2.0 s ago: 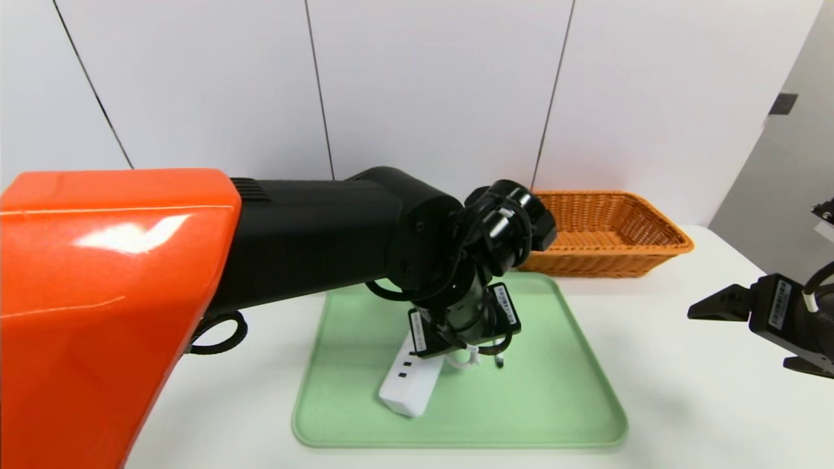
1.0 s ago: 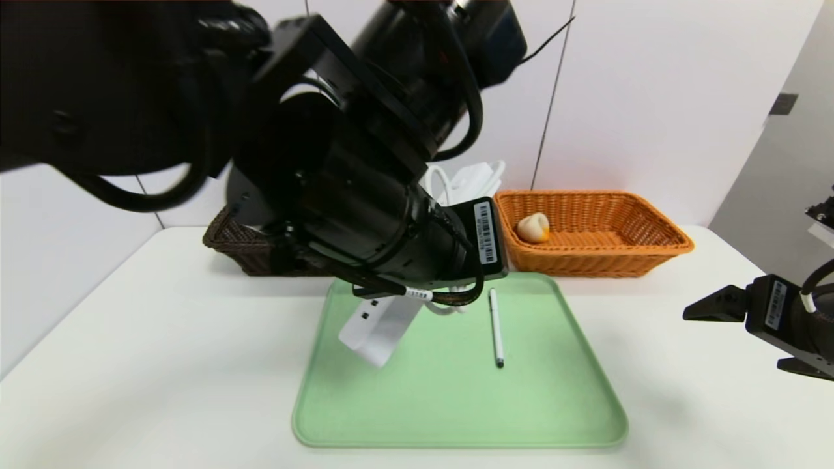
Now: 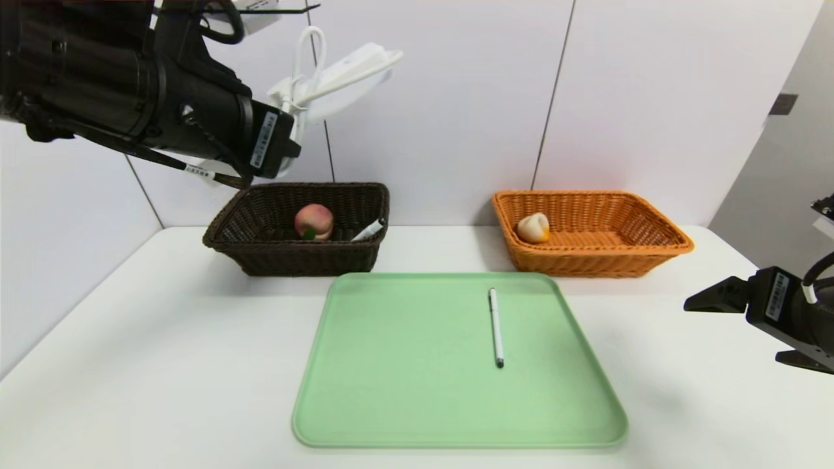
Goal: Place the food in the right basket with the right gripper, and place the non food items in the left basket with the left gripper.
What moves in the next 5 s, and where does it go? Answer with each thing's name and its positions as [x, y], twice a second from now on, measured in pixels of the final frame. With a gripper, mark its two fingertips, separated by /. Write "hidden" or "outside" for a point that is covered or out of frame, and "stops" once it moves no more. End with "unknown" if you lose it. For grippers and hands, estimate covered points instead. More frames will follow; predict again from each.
white power strip: [305, 102] [283, 114] [287, 145] [288, 153] [290, 158] [291, 163] [291, 164] [289, 158] [279, 123] [262, 130] [280, 175]
robot's left gripper: [293, 145]/[296, 146] [265, 147]/[268, 148] [266, 176]/[268, 178] [268, 180]/[270, 182] [269, 187]/[271, 188] [269, 189]/[271, 191] [270, 190]/[272, 191] [270, 190]/[272, 192] [264, 161]/[266, 163] [224, 157]/[227, 158] [273, 200]/[277, 201]
robot's right gripper: [698, 312]/[790, 360] [703, 313]/[795, 361] [703, 315]/[796, 363] [702, 314]/[795, 359] [699, 317]/[793, 362] [705, 316]/[798, 361] [705, 317]/[798, 362] [706, 316]/[800, 361] [707, 308]/[800, 353] [704, 297]/[794, 343] [707, 306]/[798, 353]

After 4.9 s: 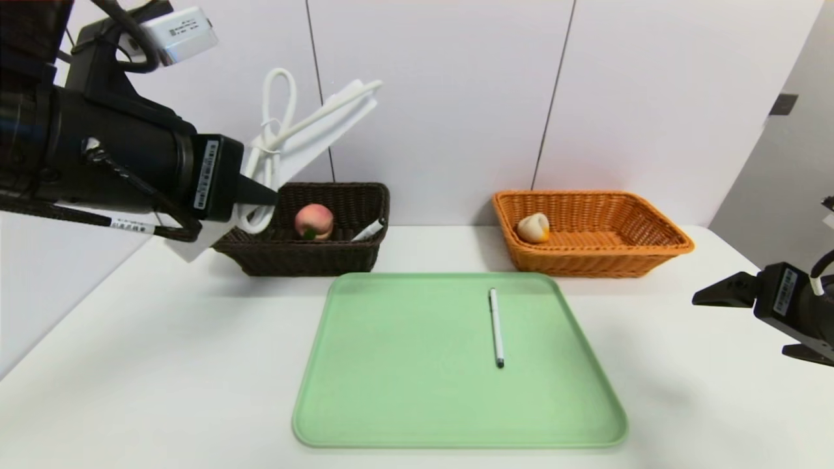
white power strip: [272, 168] [331, 221] [369, 253] [372, 248] [385, 242] [406, 270] [410, 295] [413, 284] [376, 209] [367, 220] [393, 266]
robot's left gripper: [264, 190]/[268, 190] [340, 247]/[344, 247] [375, 273]/[379, 273] [366, 262]/[369, 263] [383, 259]/[387, 259] [408, 301]/[412, 302] [418, 319]/[422, 320] [421, 322]/[425, 323] [359, 232]/[363, 234] [357, 238]/[361, 239] [402, 302]/[406, 303]
robot's right gripper: [707, 305]/[797, 352] [708, 310]/[799, 357] [713, 313]/[804, 361] [715, 313]/[805, 361] [716, 318]/[807, 367] stops

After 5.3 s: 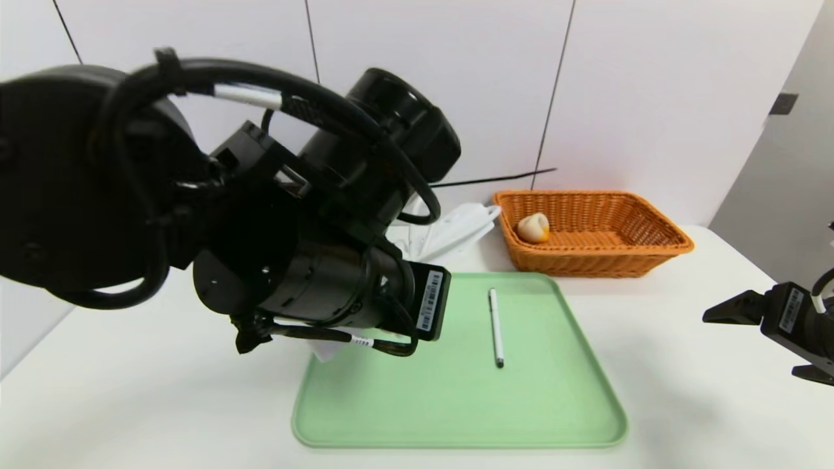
white power strip: [404, 279] [385, 202] [323, 124] [282, 106] [283, 121] [331, 190] [358, 271] [365, 313] hidden hidden hidden
robot's left gripper: [411, 304]/[415, 305] [389, 242]/[393, 243] [320, 158]/[323, 159] [262, 131]/[265, 132] [257, 133]/[261, 135] [344, 198]/[348, 198] [385, 304]/[389, 304] [400, 331]/[404, 332] [406, 343]/[409, 344] [419, 367]/[422, 368] [426, 376]/[429, 377]

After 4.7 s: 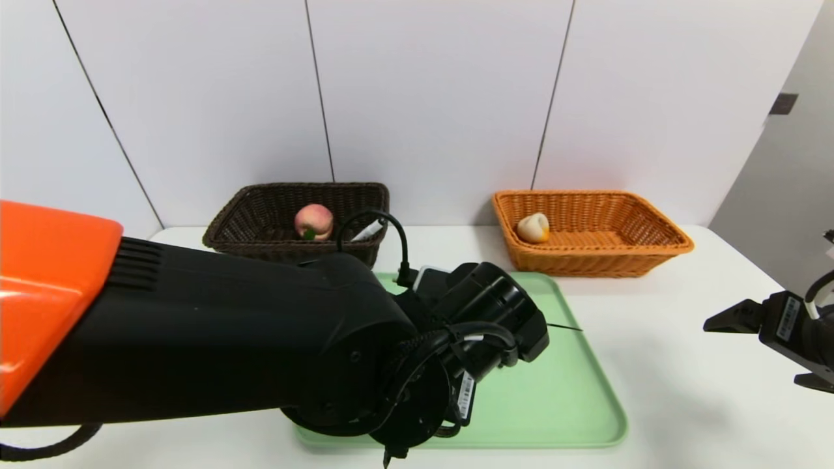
robot's left gripper: [421, 370]/[425, 371] [427, 378]/[430, 379] [416, 379]/[446, 387] [409, 345]/[475, 362] [330, 203]/[411, 203] [276, 169]/[339, 165] [280, 203]/[332, 200] [282, 213]/[333, 211] [286, 220]/[336, 218] [288, 225]/[336, 223] [298, 226]/[330, 225]
robot's right gripper: [718, 334]/[808, 383] [722, 337]/[812, 386] [725, 337]/[814, 387] [729, 338]/[818, 388] [730, 341]/[819, 392] [729, 344]/[819, 393] [728, 355]/[818, 403] stops

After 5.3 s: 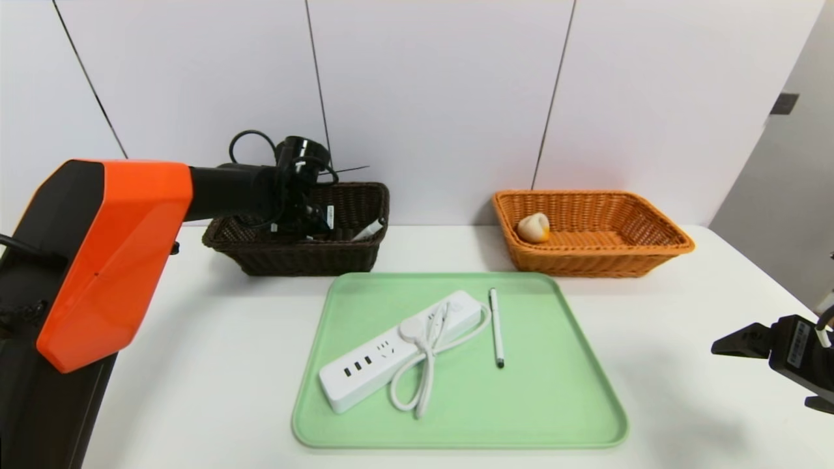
pink peach: hidden hidden [326, 165] [396, 207] [466, 248] [532, 289] [541, 329] [550, 366] stops
robot's left gripper: [299, 226]/[328, 225] [288, 196]/[321, 194] [304, 169]/[347, 164] [393, 199]/[445, 193] [467, 262]/[528, 269] [511, 292]/[568, 302] [529, 341]/[581, 357] [527, 359]/[577, 376] [525, 364]/[581, 384] [518, 359]/[590, 384] [515, 335]/[600, 361]
robot's right gripper: [727, 357]/[818, 405] [726, 357]/[816, 405] [725, 355]/[816, 404] [727, 348]/[816, 397] [721, 334]/[808, 383] stops

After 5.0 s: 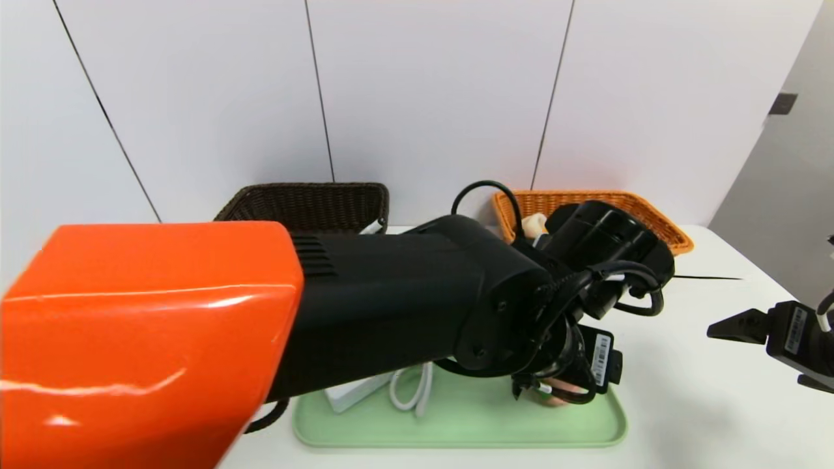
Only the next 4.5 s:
pink peach: [554, 370] [554, 370] [554, 370] [554, 370] [554, 370] [554, 370] [551, 369] [555, 340] [569, 252] [600, 171]
robot's left gripper: [515, 335]/[600, 361] [461, 280]/[559, 301] [323, 242]/[429, 264] [198, 196]/[295, 226] [120, 184]/[198, 211] [98, 198]/[180, 216] [100, 208]/[182, 227] [104, 206]/[186, 224] [97, 163]/[187, 173] [94, 163]/[185, 171]
robot's right gripper: [722, 339]/[812, 382] [705, 288]/[791, 339] [617, 245]/[702, 315] [534, 328]/[627, 389] [534, 345]/[628, 400] [525, 341]/[607, 390] [516, 348]/[591, 392] [528, 359]/[577, 388] [540, 259]/[587, 279] [586, 146]/[626, 160]

